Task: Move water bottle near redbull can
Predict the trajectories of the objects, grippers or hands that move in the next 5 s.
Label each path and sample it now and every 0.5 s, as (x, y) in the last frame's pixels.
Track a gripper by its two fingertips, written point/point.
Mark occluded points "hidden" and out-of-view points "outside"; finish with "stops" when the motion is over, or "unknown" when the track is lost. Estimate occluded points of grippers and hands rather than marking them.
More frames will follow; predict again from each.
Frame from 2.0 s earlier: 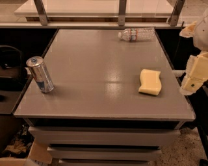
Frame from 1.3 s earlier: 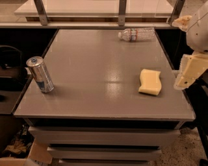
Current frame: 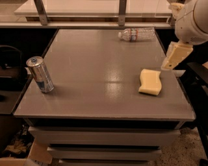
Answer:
robot gripper: (164, 68)/(169, 4) (157, 59)/(163, 0) (149, 53)/(155, 0) (143, 49)/(147, 0) (138, 48)/(142, 0) (137, 46)/(141, 0) (137, 45)/(143, 0) (138, 42)/(144, 0) (139, 41)/(144, 0) stops

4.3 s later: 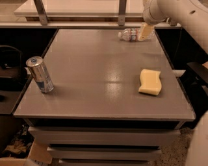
robot gripper: (139, 40)/(144, 0) (140, 41)/(143, 0) (138, 42)/(142, 0) (132, 42)/(138, 1) (128, 41)/(137, 2) (126, 42)/(137, 4) (125, 43)/(137, 6) (124, 43)/(138, 8) (122, 42)/(137, 8) (121, 43)/(137, 10) (121, 41)/(136, 15)

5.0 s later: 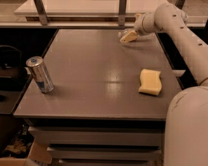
clear plastic water bottle: (137, 35) (138, 34) (138, 34) (138, 35) (138, 36) (138, 36) (139, 35) (141, 32) (141, 31) stops
robot gripper: (121, 41)/(136, 15) (125, 38)/(134, 21) (126, 35)/(131, 25) (126, 34)/(129, 27) (126, 33)/(129, 27) (126, 35)/(131, 26) (124, 40)/(133, 24) (124, 45)/(139, 19) (124, 45)/(142, 16) (124, 43)/(143, 14) (124, 40)/(145, 12)

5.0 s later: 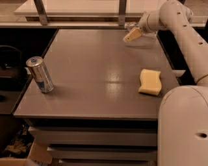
clear plastic water bottle: (141, 30) (141, 30) (141, 30) (141, 30) (141, 30) (141, 30) (141, 30) (141, 30) (141, 30) (139, 29) (135, 27)
robot gripper: (124, 40)/(145, 12) (124, 39)/(146, 11) (125, 38)/(147, 12) (125, 38)/(147, 14) (125, 36)/(147, 15) (126, 36)/(144, 17) (130, 32)/(138, 23) (132, 31)/(137, 25) (133, 30)/(137, 25) (133, 28)/(136, 23) (129, 24)/(133, 19)

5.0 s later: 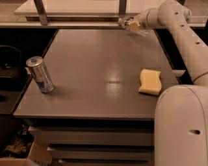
clear plastic water bottle: (135, 27) (132, 24) (127, 23) (119, 26) (114, 27) (112, 29) (109, 31) (104, 38) (101, 43) (101, 48) (100, 52)
robot gripper: (129, 24)/(133, 19) (127, 22)/(130, 16) (122, 21)/(125, 15) (114, 24)/(117, 18) (110, 25)/(112, 18) (109, 26)/(109, 19) (107, 29)/(106, 22) (101, 35)/(101, 28) (96, 42)/(94, 36) (89, 49)/(88, 43) (83, 56)/(82, 51)

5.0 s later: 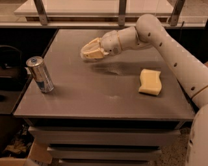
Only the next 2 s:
robot gripper: (83, 56)/(82, 51) (82, 57)/(80, 52) (81, 57)/(79, 53) (82, 62)/(79, 50) (85, 74)/(82, 38)

